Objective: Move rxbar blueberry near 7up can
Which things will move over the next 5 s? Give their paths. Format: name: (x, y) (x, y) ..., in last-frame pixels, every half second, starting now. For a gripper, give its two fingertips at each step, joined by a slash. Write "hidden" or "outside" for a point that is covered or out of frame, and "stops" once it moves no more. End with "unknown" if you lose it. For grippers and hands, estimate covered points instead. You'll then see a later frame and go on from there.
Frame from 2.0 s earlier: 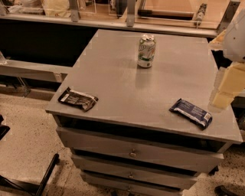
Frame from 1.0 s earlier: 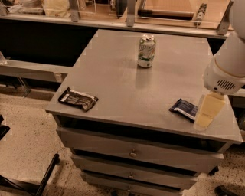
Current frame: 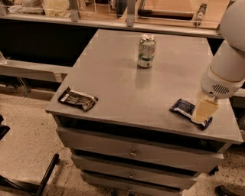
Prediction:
robot gripper: (196, 121)/(199, 98) (197, 121)/(199, 98) (197, 131)/(203, 84) (196, 127)/(200, 92) (194, 123)/(197, 99) (196, 118)/(196, 102) (196, 117)/(196, 103) (196, 117)/(196, 103) (196, 117)/(196, 103) (194, 123)/(196, 101) (194, 123)/(195, 102)

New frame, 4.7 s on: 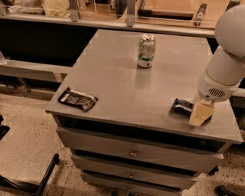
blue rxbar blueberry bar: (191, 110) (190, 113) (189, 114) (194, 105) (194, 90) (186, 74) (180, 66) (178, 65) (173, 66) (169, 69) (168, 71)
robot gripper: (194, 125)/(196, 100) (194, 122)/(194, 103) (193, 121)/(194, 105) (197, 112)/(198, 98) (197, 98)/(198, 84) (188, 81)/(190, 68) (181, 73)/(184, 61) (178, 71)/(181, 60) (172, 71)/(175, 61) (167, 73)/(171, 63) (165, 74)/(169, 65)

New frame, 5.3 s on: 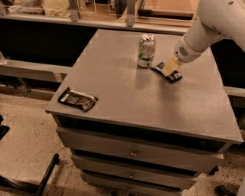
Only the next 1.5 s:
robot gripper: (164, 74)/(168, 65) (158, 77)/(171, 58) (169, 74)/(187, 52) (181, 70)/(201, 49)

